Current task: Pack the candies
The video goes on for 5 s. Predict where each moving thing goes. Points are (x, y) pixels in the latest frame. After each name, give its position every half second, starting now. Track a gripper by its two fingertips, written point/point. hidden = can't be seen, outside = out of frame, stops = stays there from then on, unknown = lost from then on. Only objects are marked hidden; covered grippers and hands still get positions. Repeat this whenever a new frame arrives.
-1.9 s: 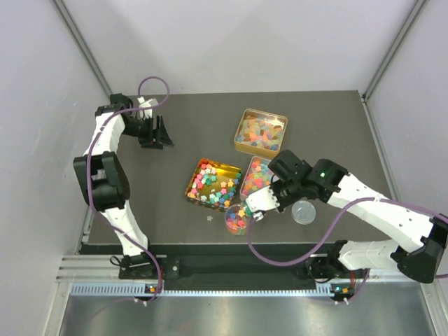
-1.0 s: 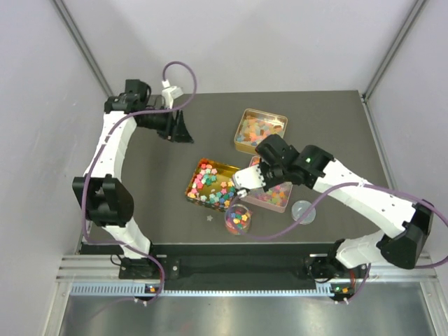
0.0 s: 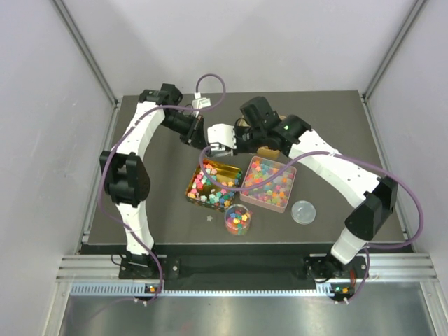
metal scoop: (224, 150) (226, 149) (221, 156) (217, 163) (212, 169) (210, 170) (211, 171) (211, 170) (217, 165) (221, 170) (222, 176)
robot's left gripper: (209, 151)/(209, 151) (208, 148)/(208, 149) (178, 152)/(182, 153) (180, 184)/(183, 185) (180, 194)/(183, 194) (183, 200)/(186, 200) (184, 200)/(187, 199) (185, 200)/(188, 199) (185, 199)/(188, 199) (186, 199)/(188, 198) (186, 195)/(189, 195)
robot's right gripper: (234, 146)/(234, 144) (227, 146)/(227, 144) (237, 159)/(236, 158) (233, 161)/(232, 159) (220, 166)/(219, 164) (216, 164)/(215, 162) (217, 166)/(216, 164) (213, 168)/(212, 166) (220, 161)/(219, 160) (232, 165)/(231, 164) (233, 158)/(232, 158)

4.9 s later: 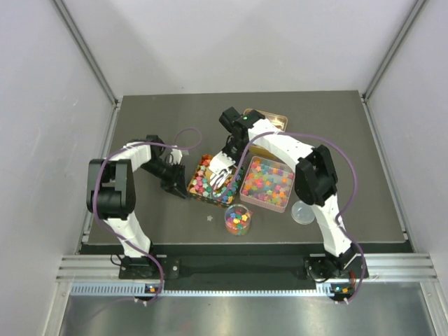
gold tin of star candies: (216, 181) (216, 181) (218, 184) (213, 189) (207, 195) stops
metal scoop: (223, 176) (219, 176) (219, 180) (215, 186) (211, 193) (205, 193) (204, 193) (206, 185) (233, 186) (249, 196) (249, 210)
robot's left gripper: (186, 197)/(189, 197) (188, 195)/(190, 195) (190, 199)/(192, 198) (195, 198)/(196, 197) (187, 196)/(189, 196) (171, 185)/(172, 185) (166, 188)/(168, 188) (163, 184)/(165, 184) (160, 179)/(163, 179) (167, 169)/(170, 169) (170, 171)/(173, 172)
robot's right gripper: (233, 161)/(232, 160) (234, 157)/(233, 156) (234, 164)/(233, 163) (229, 169)/(228, 168) (230, 186)/(229, 185) (222, 189)/(221, 187) (219, 187)/(219, 185) (226, 184)/(226, 182) (255, 172)/(254, 170) (278, 184)/(277, 182) (274, 190)/(273, 189)

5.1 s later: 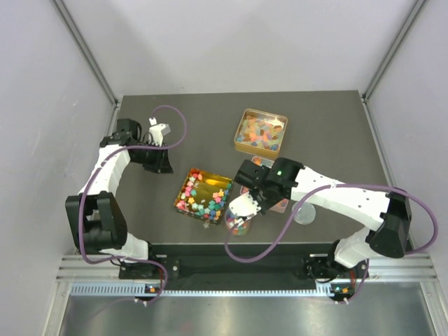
gold tin of star candies: (204, 195) (204, 195) (204, 195) (204, 195) (204, 195) (205, 195) (207, 195) (215, 187) (222, 178) (224, 172) (222, 170)
metal scoop: (248, 213) (245, 200) (249, 181) (262, 175) (262, 174) (258, 177) (258, 179) (259, 179) (265, 181) (259, 177) (260, 178)
robot's left gripper: (170, 171)/(173, 172) (170, 170)/(173, 171) (168, 176)/(172, 178) (170, 171)/(173, 172) (162, 195)/(164, 196) (169, 213)/(169, 214) (178, 224)/(178, 225) (188, 212)/(188, 213) (199, 200)/(199, 200) (206, 193)/(206, 194) (197, 164)/(198, 165)
robot's right gripper: (274, 191)/(273, 190) (271, 175)/(270, 174) (293, 151)/(292, 150) (305, 153)/(304, 152) (297, 154)/(296, 152) (289, 160)/(289, 159) (289, 160)/(288, 159) (291, 157)/(291, 155) (300, 159)/(299, 157) (293, 158)/(292, 157) (295, 161)/(294, 160)

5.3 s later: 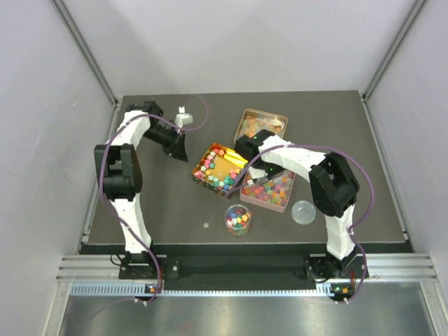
pink tray of candies: (267, 184) (267, 184) (267, 184) (267, 184) (267, 184) (265, 188) (263, 192) (262, 192) (259, 191) (255, 192) (254, 191)
metal scoop: (260, 180) (259, 183) (259, 187) (262, 191) (256, 190) (254, 191) (254, 194) (255, 189) (253, 188) (251, 192) (251, 188)
robot's left gripper: (188, 161)/(189, 161) (192, 181)/(192, 181) (193, 183)/(193, 183) (193, 185)/(194, 185) (194, 184)/(194, 185) (195, 184)/(195, 184) (195, 183)/(196, 183) (194, 178)/(194, 178) (191, 171)/(192, 171) (188, 172)/(189, 173) (184, 174)/(184, 174)
robot's right gripper: (297, 160)/(297, 159) (307, 167)/(306, 166) (297, 165)/(297, 164) (299, 170)/(298, 168) (291, 168)/(291, 166) (286, 176)/(285, 175) (281, 187)/(280, 186) (280, 187)/(280, 185) (271, 191)/(271, 189) (265, 194)/(264, 193) (262, 192)/(262, 190)

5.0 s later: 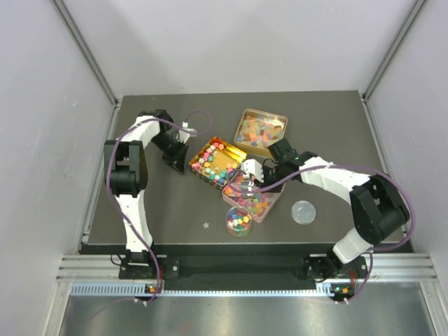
metal scoop: (251, 188) (254, 186) (259, 185) (261, 197) (262, 213) (253, 211) (282, 198) (311, 179) (321, 172) stops
robot's left gripper: (183, 174)/(184, 174) (179, 173)/(180, 173) (177, 174)/(178, 175) (177, 170)/(178, 170) (177, 173)/(178, 173) (177, 172)/(178, 173) (174, 164)/(177, 165) (175, 167)/(183, 168) (182, 190)/(190, 192) (187, 187)/(196, 190) (187, 180)/(199, 185)
robot's right gripper: (262, 190)/(262, 189) (264, 184)/(264, 183) (276, 184)/(276, 182) (287, 196)/(287, 194) (282, 203)/(281, 201) (276, 194)/(275, 192) (313, 175)/(313, 174) (323, 183)/(324, 182) (323, 180)/(334, 172) (301, 211)/(304, 190) (308, 224)/(304, 200)

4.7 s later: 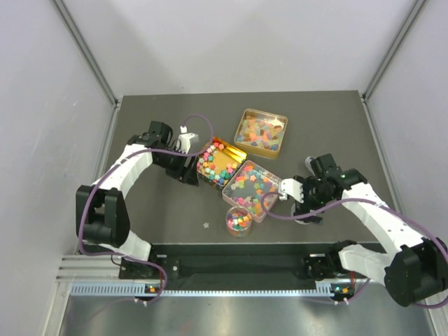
robot's left gripper: (187, 179)/(199, 185) (187, 181)/(199, 186) (186, 185)/(198, 191) (187, 183)/(199, 189) (171, 170)/(185, 171) (161, 176)/(177, 177) stops
robot's right gripper: (305, 221)/(304, 196) (307, 225)/(302, 200) (306, 222)/(301, 199) (306, 206)/(303, 185) (273, 206)/(264, 185) (247, 219)/(234, 201) (247, 223)/(232, 206) (246, 225)/(232, 208) (248, 226)/(231, 204) (246, 220)/(230, 196) (249, 221)/(235, 197)

